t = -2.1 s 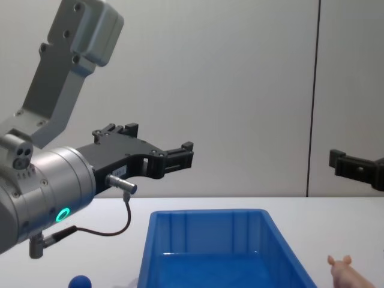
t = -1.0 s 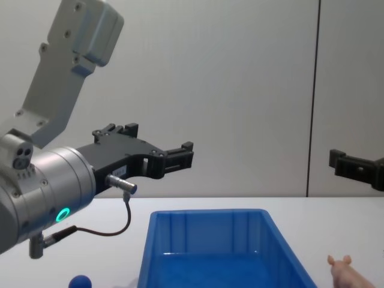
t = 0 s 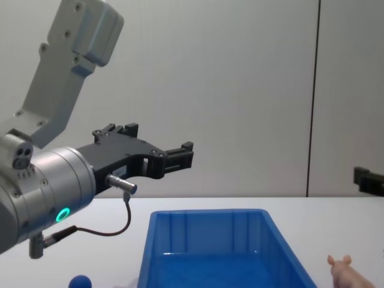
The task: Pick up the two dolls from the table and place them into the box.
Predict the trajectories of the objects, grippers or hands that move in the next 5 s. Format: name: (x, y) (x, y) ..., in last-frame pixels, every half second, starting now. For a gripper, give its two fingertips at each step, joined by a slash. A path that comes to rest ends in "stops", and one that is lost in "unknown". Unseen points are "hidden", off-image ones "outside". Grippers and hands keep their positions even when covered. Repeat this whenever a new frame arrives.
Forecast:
brown toy lion: hidden hidden hidden hidden (383, 259) (382, 232) (359, 203) (305, 219) (244, 246) (195, 268) (195, 268)
right gripper: (359, 175)/(383, 170) (378, 211)/(383, 204) (380, 248)/(383, 240) (381, 274)/(383, 266) (383, 282)/(383, 276) (383, 247)/(383, 241) (349, 210)/(375, 204) (307, 204)/(344, 197) (265, 206)/(309, 197) (241, 206)/(291, 196) (291, 211)/(346, 202)

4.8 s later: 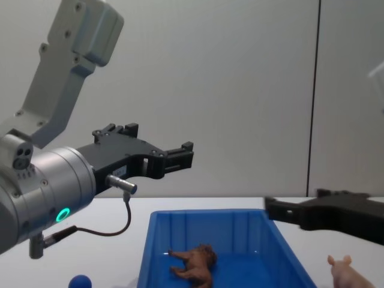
pink toy pig: (349, 277) (349, 277) (349, 277) (349, 277) (346, 276) (338, 243) (290, 204) (204, 265) hidden hidden hidden
right gripper: (270, 205)/(323, 196) (323, 220)/(380, 211) (334, 248)/(383, 240) (332, 283)/(379, 274) (340, 287)/(372, 287) (331, 257)/(363, 250) (284, 216)/(316, 211) (232, 202)/(273, 193) (235, 199)/(286, 188) (279, 196)/(335, 187) (312, 194)/(369, 187)

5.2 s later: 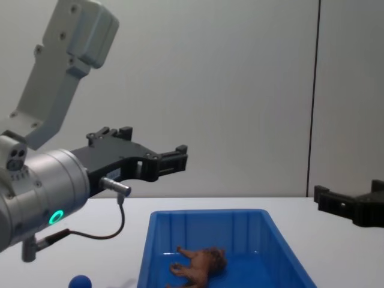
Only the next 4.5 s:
rounded blue toy: (80, 284) (80, 284) (80, 284) (80, 284) hidden (80, 283) (84, 268) (111, 214) (158, 201) (178, 244)
left gripper: (127, 132)/(182, 151) (102, 165)/(158, 183) (77, 199)/(133, 215) (57, 232)/(112, 246) (59, 262)/(106, 274) (68, 277)/(95, 282) (75, 257)/(98, 261) (104, 199)/(124, 202) (148, 161)/(171, 167) (189, 138)/(225, 149)
right gripper: (320, 193)/(377, 187) (323, 193)/(380, 186) (326, 193)/(382, 186) stops

